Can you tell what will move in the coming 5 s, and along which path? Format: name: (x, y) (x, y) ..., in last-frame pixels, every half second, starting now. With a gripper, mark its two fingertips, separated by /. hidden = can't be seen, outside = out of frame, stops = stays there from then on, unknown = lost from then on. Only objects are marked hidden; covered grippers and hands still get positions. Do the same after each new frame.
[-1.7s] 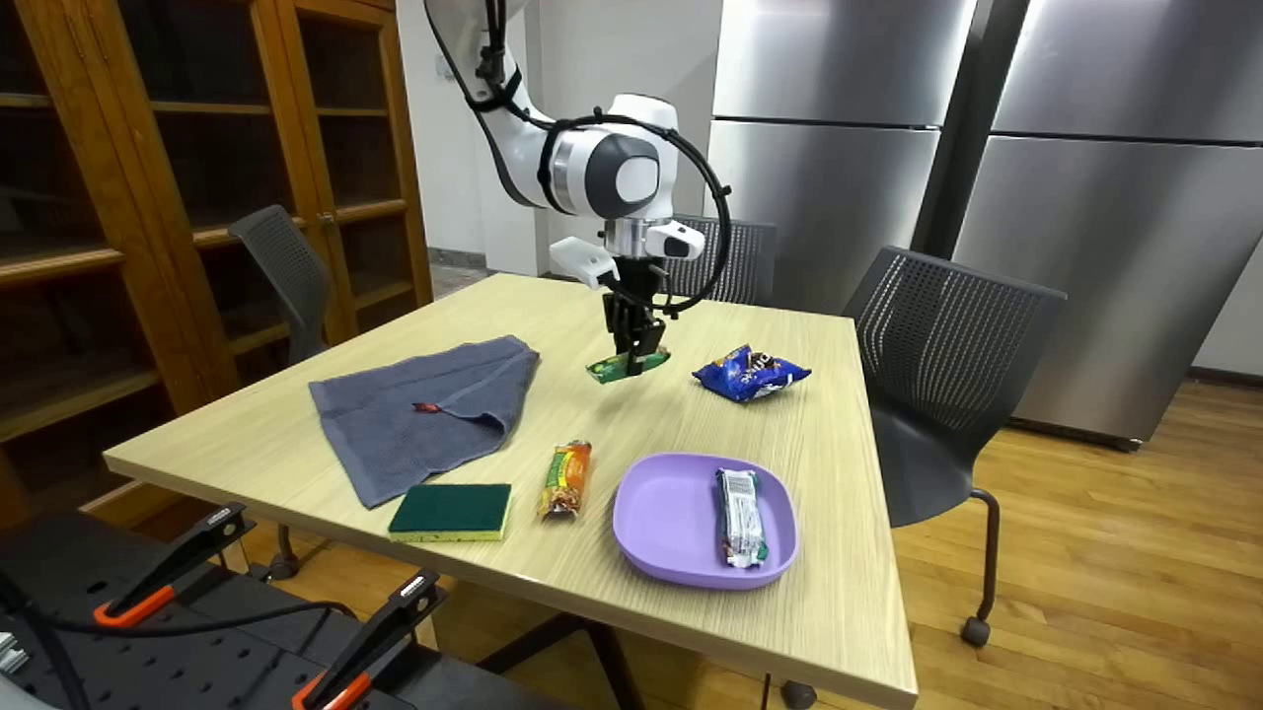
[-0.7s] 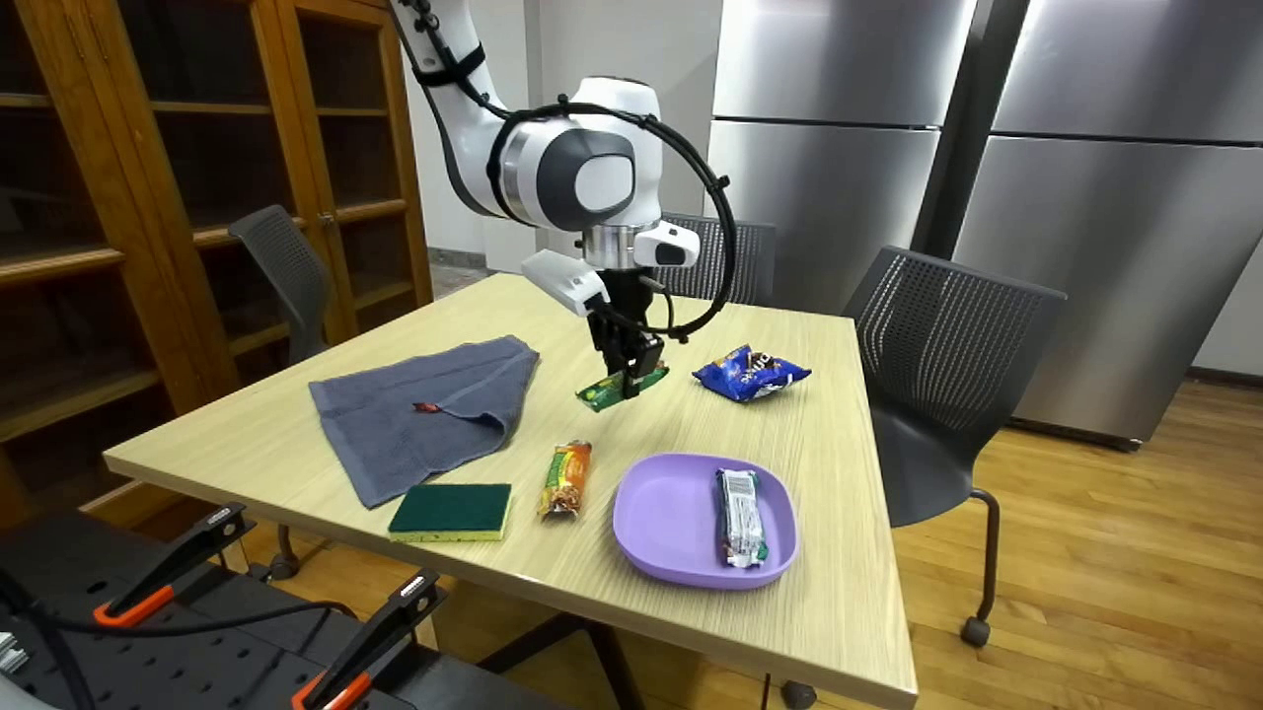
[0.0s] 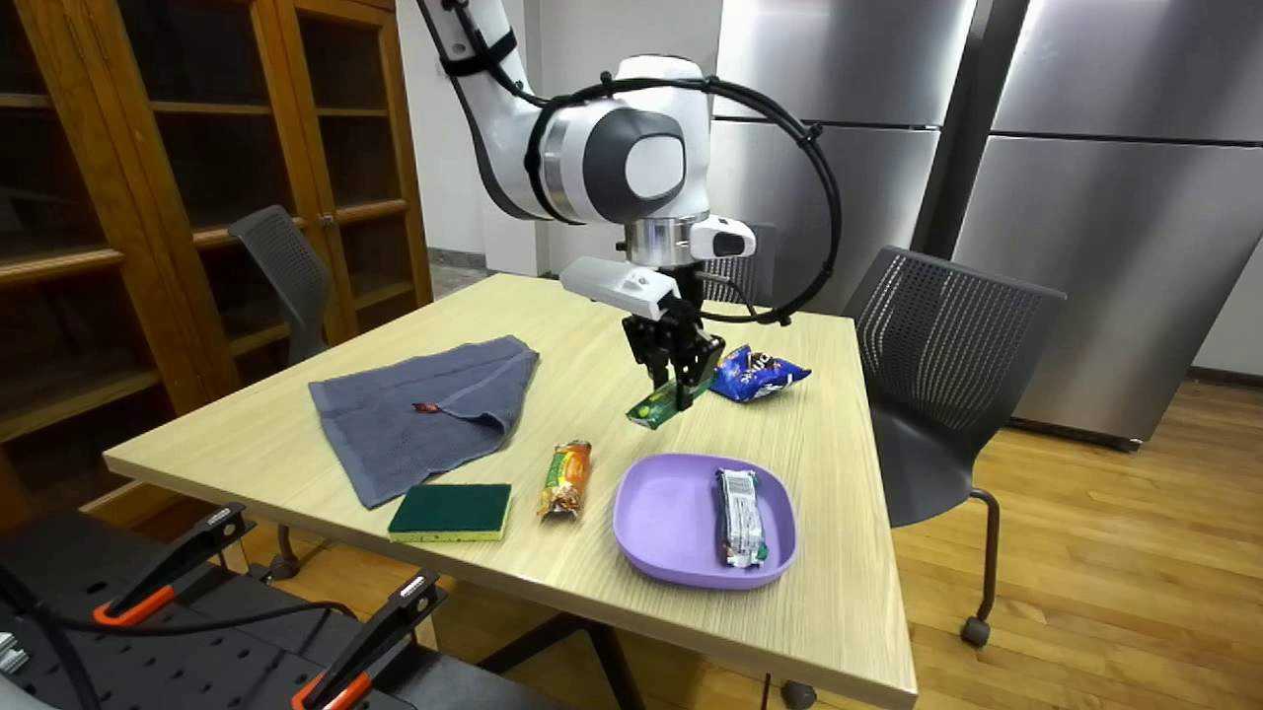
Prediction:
green snack bar: (667, 400) (684, 424) (690, 455) (693, 477) (696, 487) (702, 496) (705, 500) stops
gripper: (685, 408)/(663, 400) (706, 431)/(680, 425) (718, 461)/(689, 458) (717, 486)/(688, 484) (717, 491)/(687, 490) (728, 504)/(698, 503) (730, 509)/(699, 508) (741, 507)/(689, 504) (753, 486)/(674, 484) (731, 464)/(655, 460) (677, 449)/(604, 441)

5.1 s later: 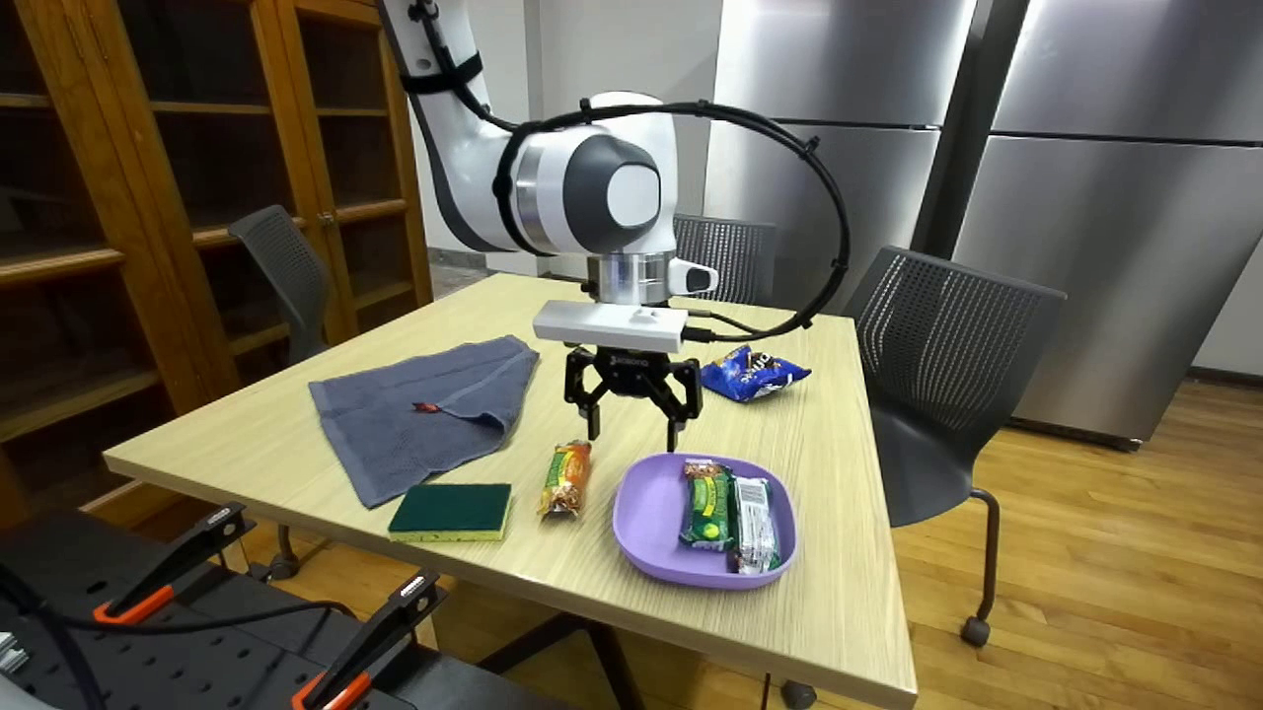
orange snack bar: (564, 479) (564, 479) (564, 479) (564, 479) (564, 479) (564, 479) (564, 479) (564, 479) (566, 477) (569, 465) (580, 450)
gripper: (670, 449)/(597, 440) (620, 452)/(547, 444) (594, 448)/(521, 441) (591, 447)/(519, 441) (594, 449)/(523, 443) (603, 453)/(532, 447) (608, 464)/(538, 457) (594, 472)/(552, 468) (589, 471)/(558, 468) (591, 457)/(560, 454) (603, 442)/(571, 439)

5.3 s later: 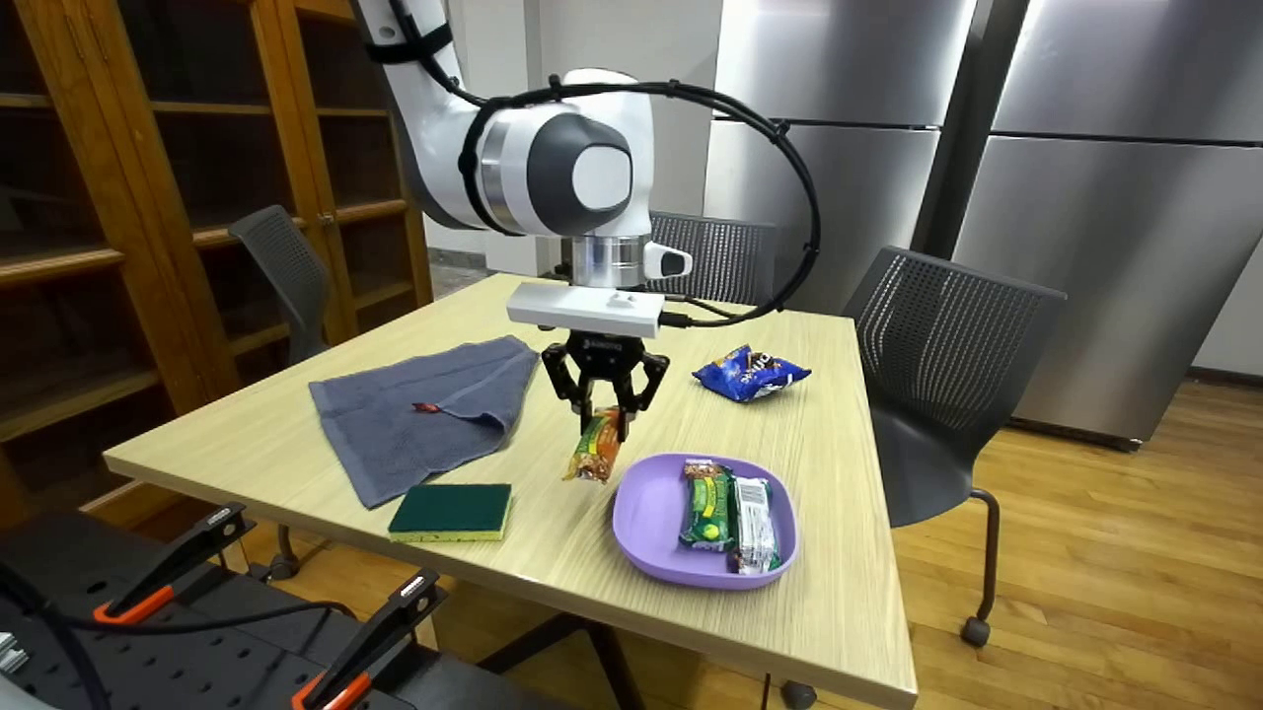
orange snack bar: (596, 446) (622, 455) (634, 465) (646, 475) (652, 484) (653, 494) stops
gripper: (620, 438)/(588, 435) (648, 448)/(614, 443) (668, 455)/(634, 449) (677, 463)/(643, 458) (677, 479)/(644, 473) (680, 483)/(647, 476) (695, 482)/(634, 471) (702, 477)/(627, 463) (683, 459)/(610, 447) (648, 436)/(578, 426) (609, 415)/(543, 406)

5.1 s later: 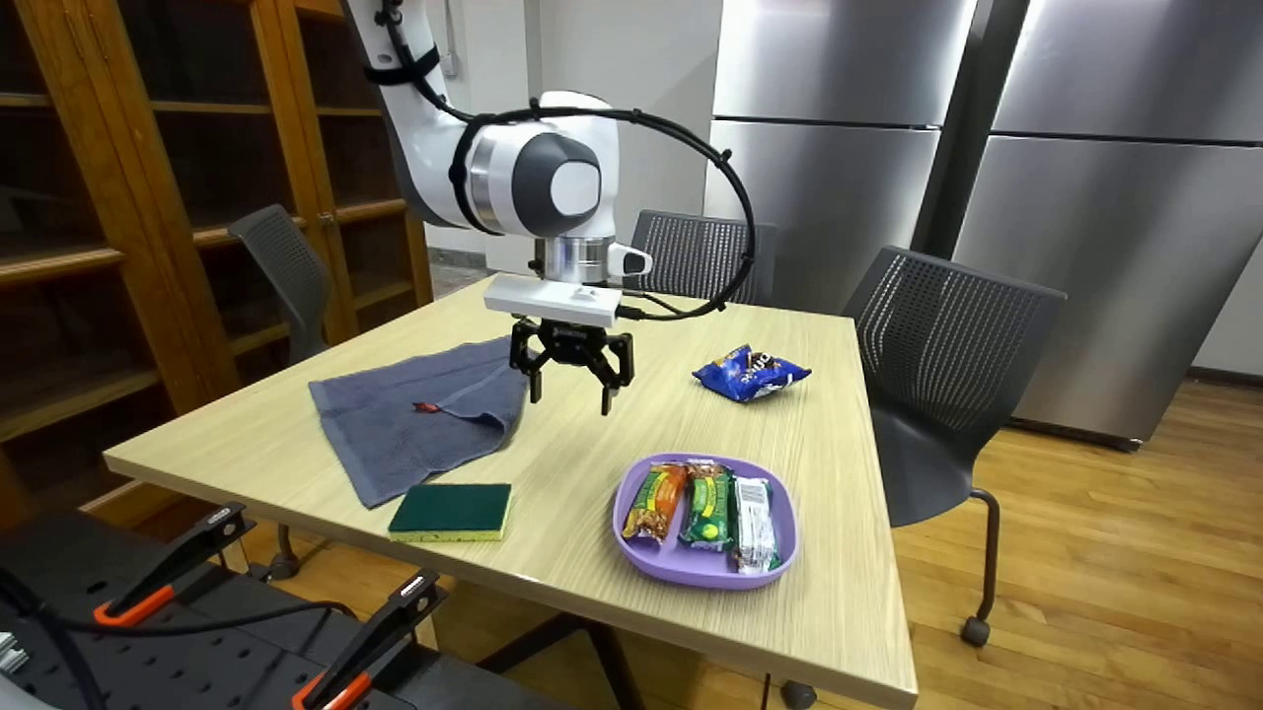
gripper: (605, 413)/(539, 404) (571, 393)/(508, 384) (544, 379)/(484, 369) (543, 379)/(483, 369) (544, 386)/(484, 376) (541, 382)/(484, 372) (530, 373)/(477, 361) (533, 368)/(485, 355) (535, 369)/(489, 356) (539, 373)/(495, 359) (541, 376)/(499, 362)

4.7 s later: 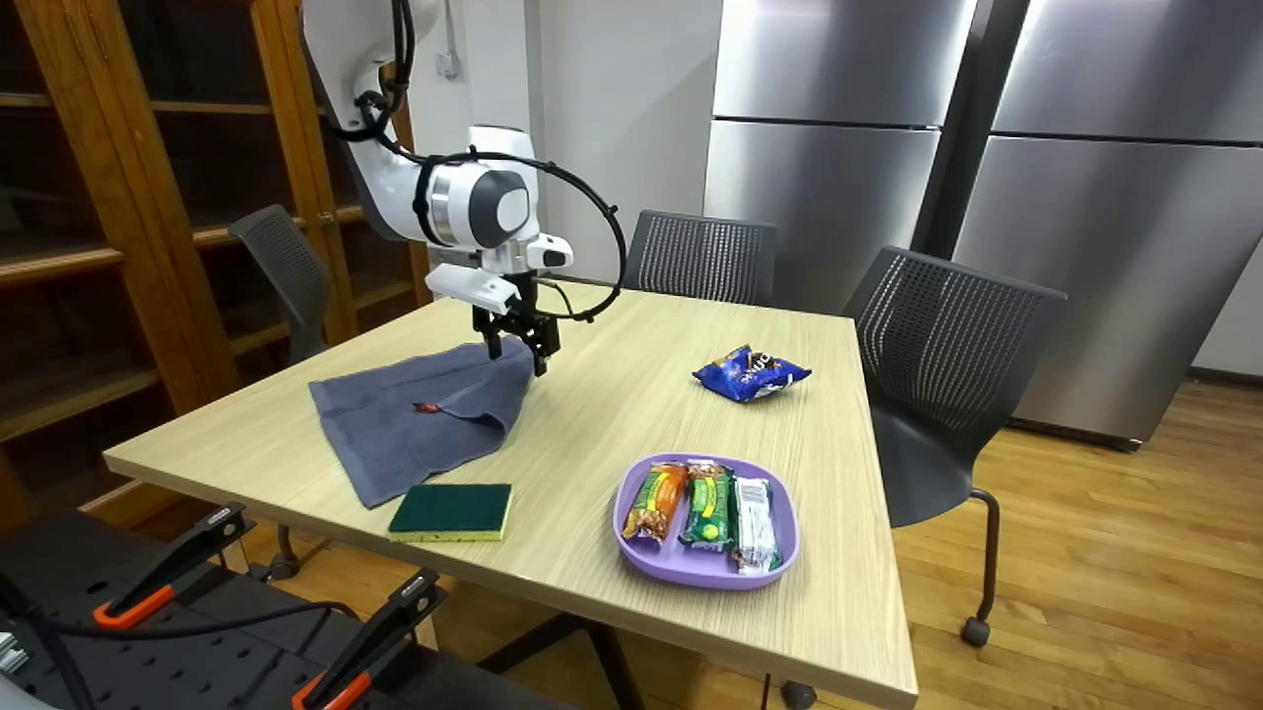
blue-gray towel: (420, 410) (420, 410) (420, 412) (420, 412) (421, 412) (424, 410) (453, 409) (480, 407) (505, 404) (526, 404) (545, 407)
gripper: (540, 374)/(497, 360) (540, 377)/(501, 363) (529, 375)/(515, 370) (523, 373)/(521, 372) (525, 373)/(523, 373) (540, 365)/(539, 364) (564, 353)/(563, 353) (586, 348)/(584, 347) (608, 344)/(607, 343) (628, 344)/(626, 343) (647, 349)/(645, 348)

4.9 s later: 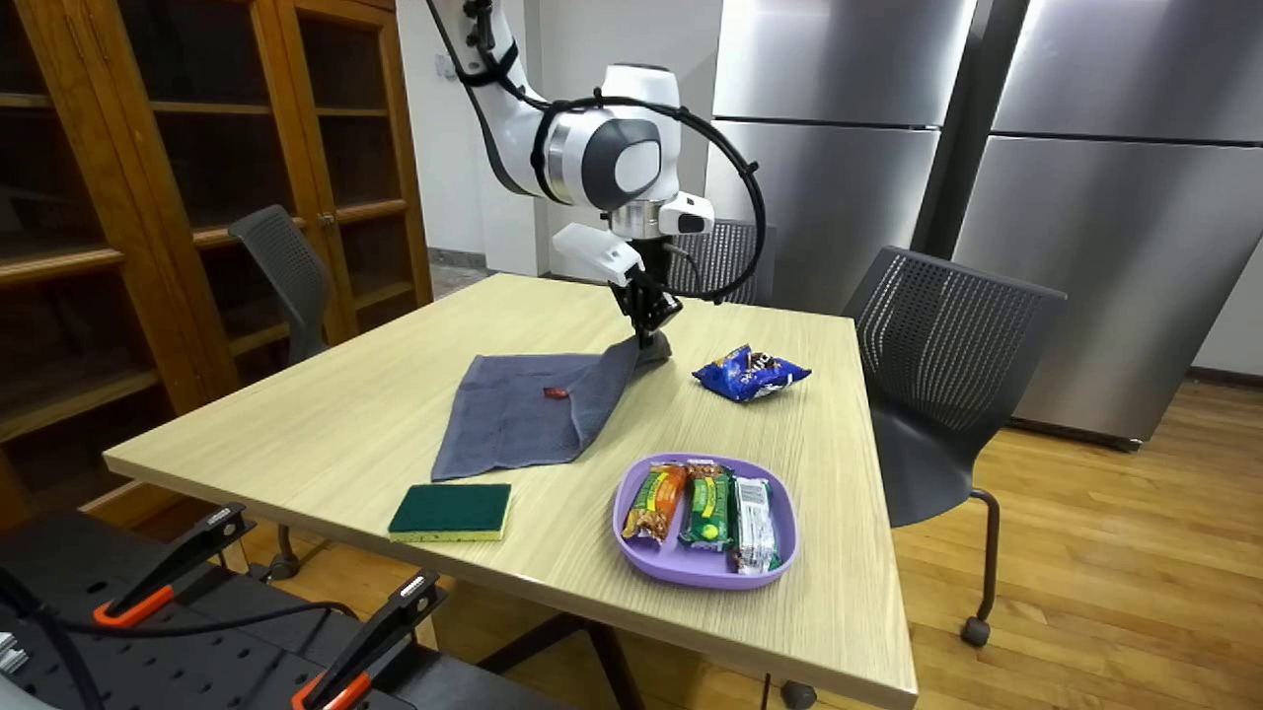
blue-gray towel: (545, 406) (548, 410) (549, 413) (553, 419) (558, 425) (563, 431) (580, 434) (598, 435) (615, 440) (630, 447) (643, 452)
gripper: (645, 348)/(644, 347) (653, 362)/(652, 361) (649, 373)/(648, 372) (643, 386)/(642, 385) (651, 395)/(649, 394) (682, 396)/(681, 395) (710, 393)/(708, 392) (727, 390)/(725, 389) (747, 406)/(746, 404) (761, 432)/(759, 431) (767, 462)/(765, 461)

